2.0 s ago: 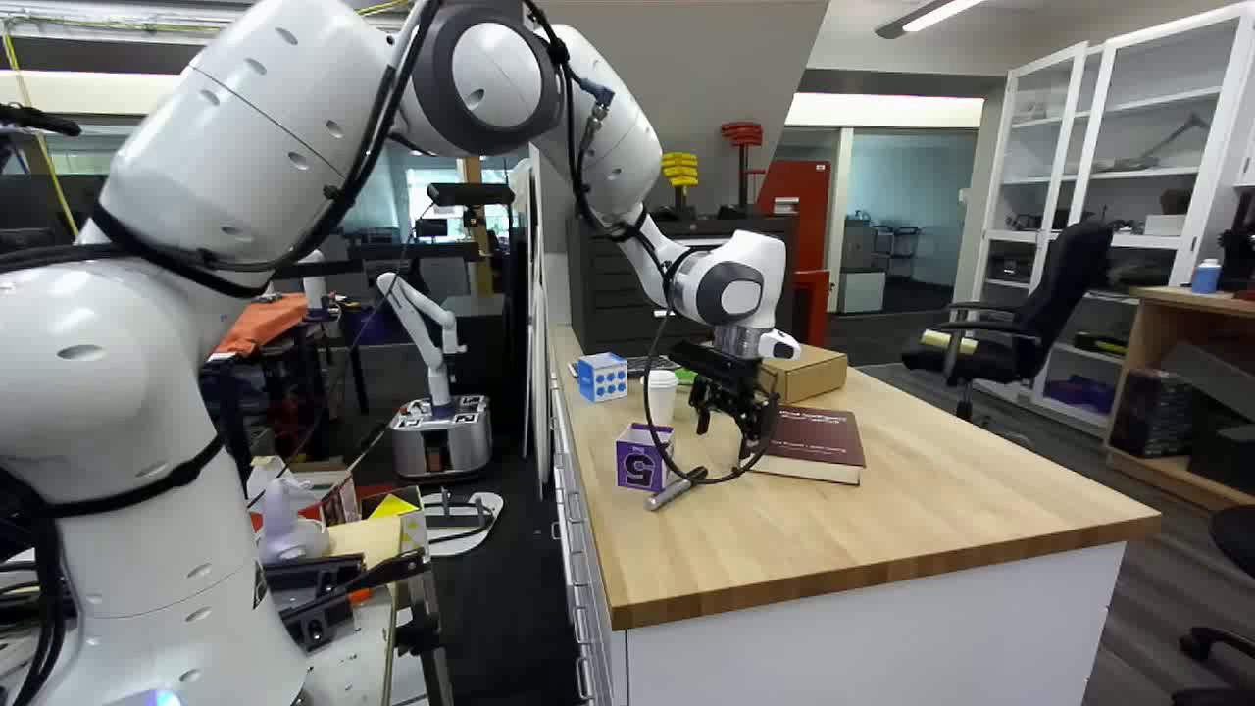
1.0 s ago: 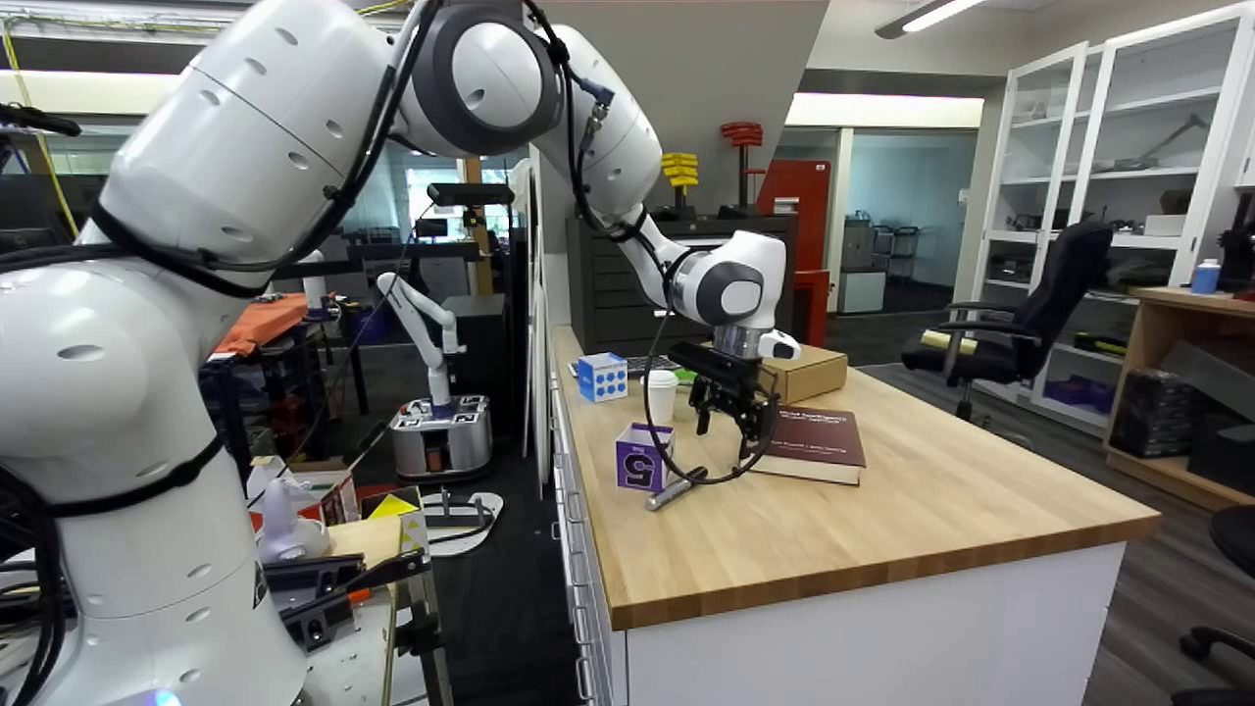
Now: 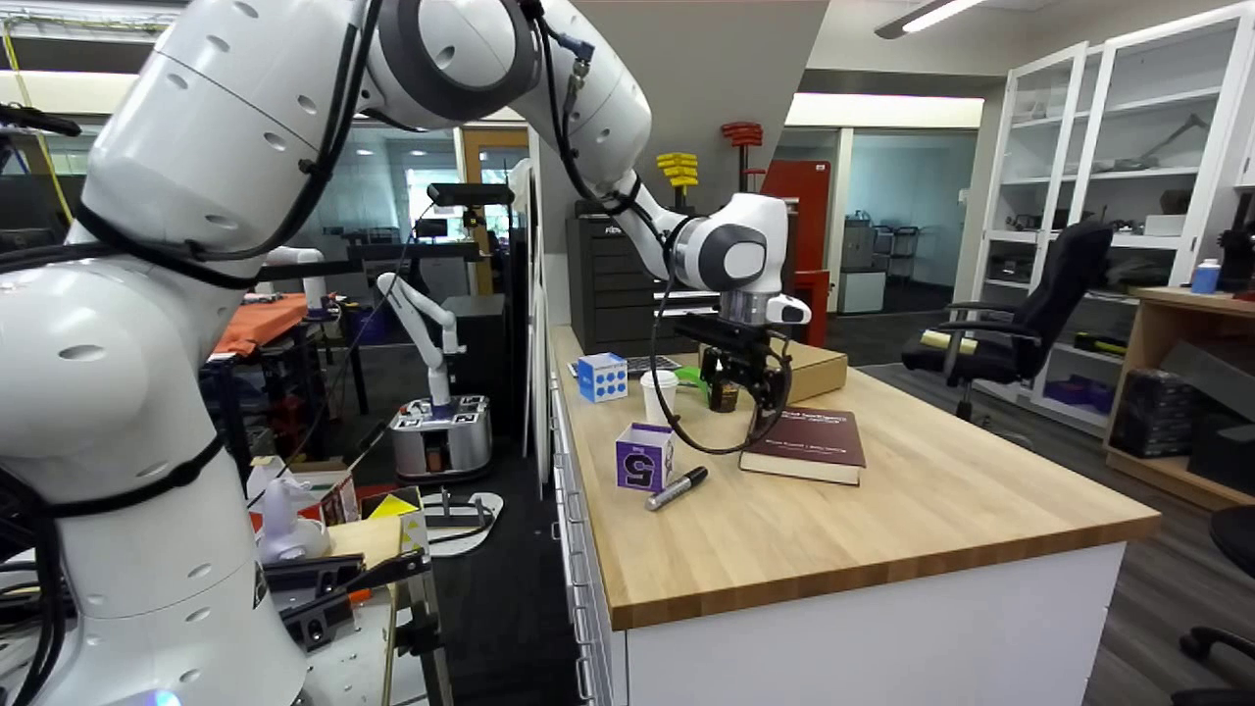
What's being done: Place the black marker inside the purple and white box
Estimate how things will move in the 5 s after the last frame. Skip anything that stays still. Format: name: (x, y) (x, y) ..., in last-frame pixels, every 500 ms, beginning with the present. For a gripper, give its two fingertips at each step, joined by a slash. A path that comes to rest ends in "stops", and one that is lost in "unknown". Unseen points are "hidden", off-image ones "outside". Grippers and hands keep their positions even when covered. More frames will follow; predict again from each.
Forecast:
gripper: (760, 428)/(718, 410) (763, 436)/(721, 420) (748, 462)/(708, 444) (724, 488)/(686, 467) (704, 494)/(668, 471) (691, 482)/(655, 461) (690, 483)/(654, 462) (688, 483)/(650, 463) (688, 488)/(649, 468) (695, 492)/(655, 472) (701, 494)/(661, 473)

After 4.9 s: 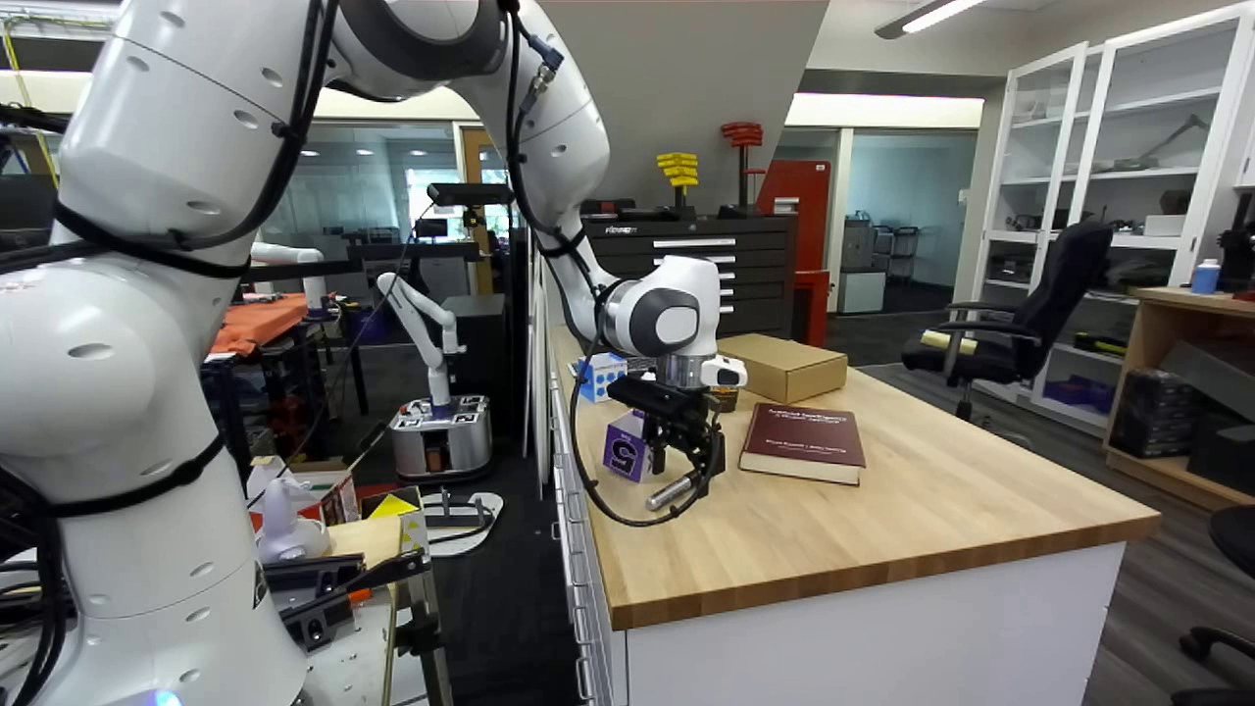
black and grey marker: (677, 488) (677, 488) (677, 488) (677, 488) (677, 488) (677, 488) (677, 488) (678, 488) (681, 488) (695, 461) (689, 415)
gripper: (701, 494)/(661, 474) (694, 479)/(654, 462) (708, 462)/(666, 448) (710, 473)/(667, 458) (702, 487)/(660, 471) (695, 491)/(654, 474) (691, 507)/(649, 488) (688, 502)/(664, 491) (686, 496)/(676, 491) (702, 472)/(692, 468) (700, 423)/(688, 421)

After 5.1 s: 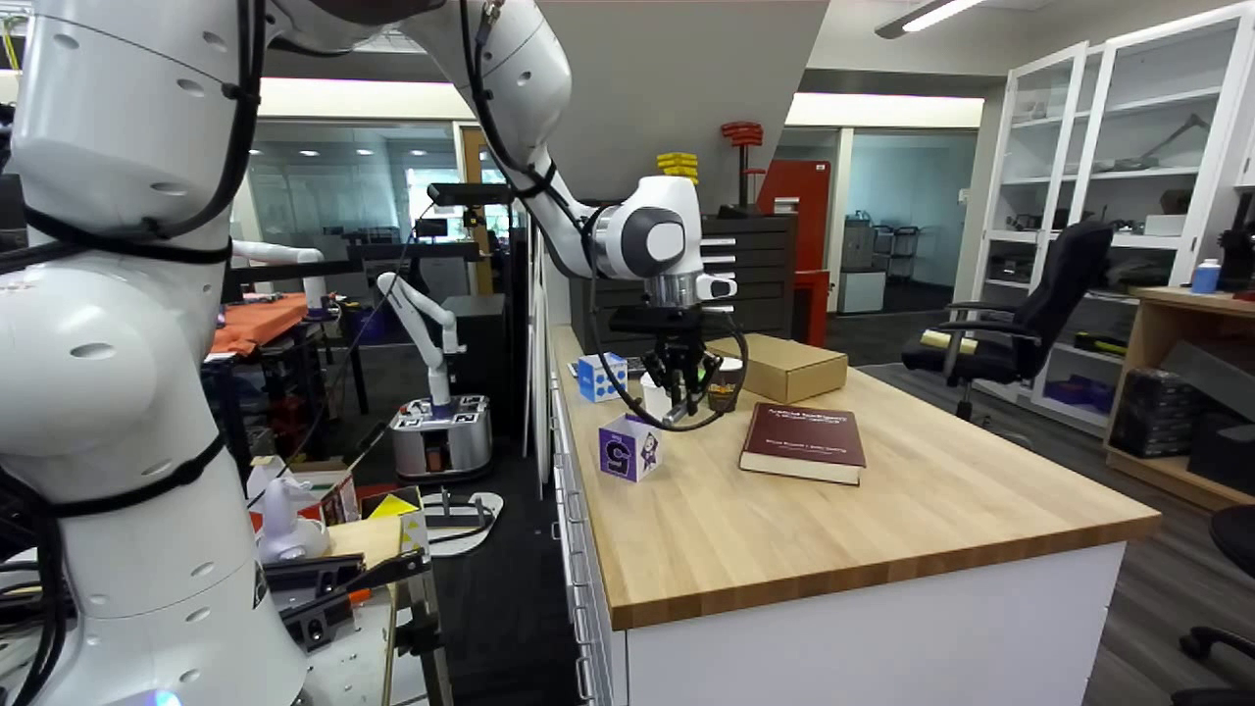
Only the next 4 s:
black and grey marker: (686, 402) (673, 399) (660, 395) (647, 392) (653, 396) (646, 406) (637, 431) (633, 443) (633, 443)
gripper: (693, 413)/(681, 412) (665, 399)/(652, 398) (652, 403)/(638, 401) (650, 422)/(637, 419) (657, 423)/(644, 421) (651, 425)/(638, 422) (657, 429)/(635, 425) (677, 413)/(632, 406) (703, 398)/(654, 392)

